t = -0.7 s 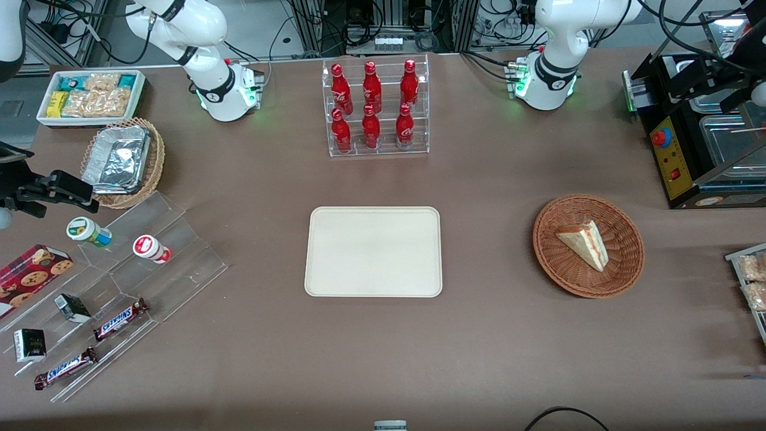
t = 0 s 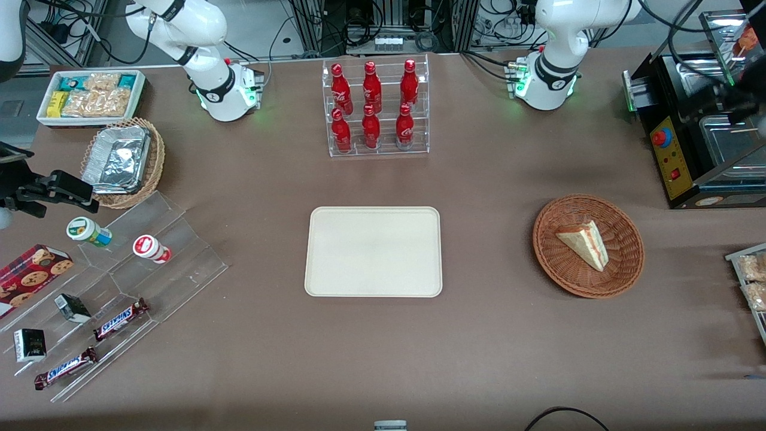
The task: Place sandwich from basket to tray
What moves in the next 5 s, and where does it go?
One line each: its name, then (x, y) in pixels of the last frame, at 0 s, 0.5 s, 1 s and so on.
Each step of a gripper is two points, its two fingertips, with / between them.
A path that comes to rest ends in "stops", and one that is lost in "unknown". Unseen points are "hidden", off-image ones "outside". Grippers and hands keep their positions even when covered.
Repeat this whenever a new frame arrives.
triangular sandwich: (585, 244) (585, 244) (585, 244) (585, 244) (585, 244) (585, 244) (585, 244) (586, 244) (587, 238) (562, 217) (498, 219)
gripper: (676, 125)/(727, 120) (672, 191)/(706, 170) (626, 224)/(647, 198) (604, 239)/(620, 213) (598, 246)/(613, 220) (587, 249)/(601, 223) (578, 246)/(592, 221) (581, 246)/(590, 228) (590, 235)/(595, 227) (560, 204)/(566, 200) (493, 193)/(500, 190)

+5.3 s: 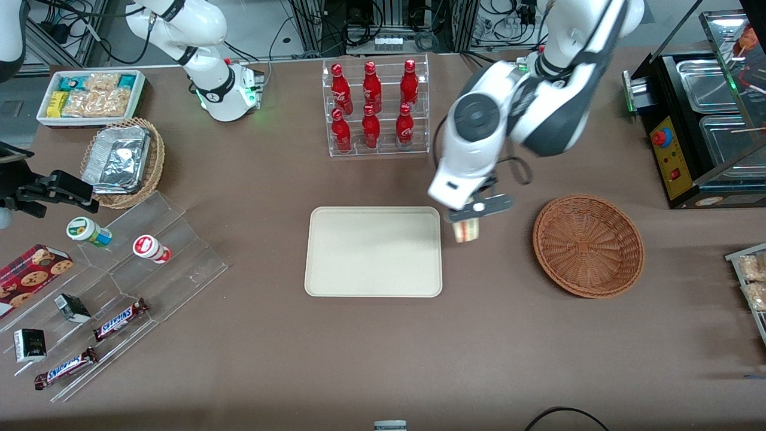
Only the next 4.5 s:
triangular sandwich: (466, 225) (415, 235) (405, 245) stops
gripper: (458, 199)/(465, 197) (412, 213)/(419, 212) (399, 229)/(405, 228) (406, 235)/(412, 235) (405, 238)/(411, 238) (396, 238)/(425, 234) (429, 219)/(468, 206) (537, 203)/(581, 185) (604, 193)/(650, 184) (632, 175)/(677, 170)

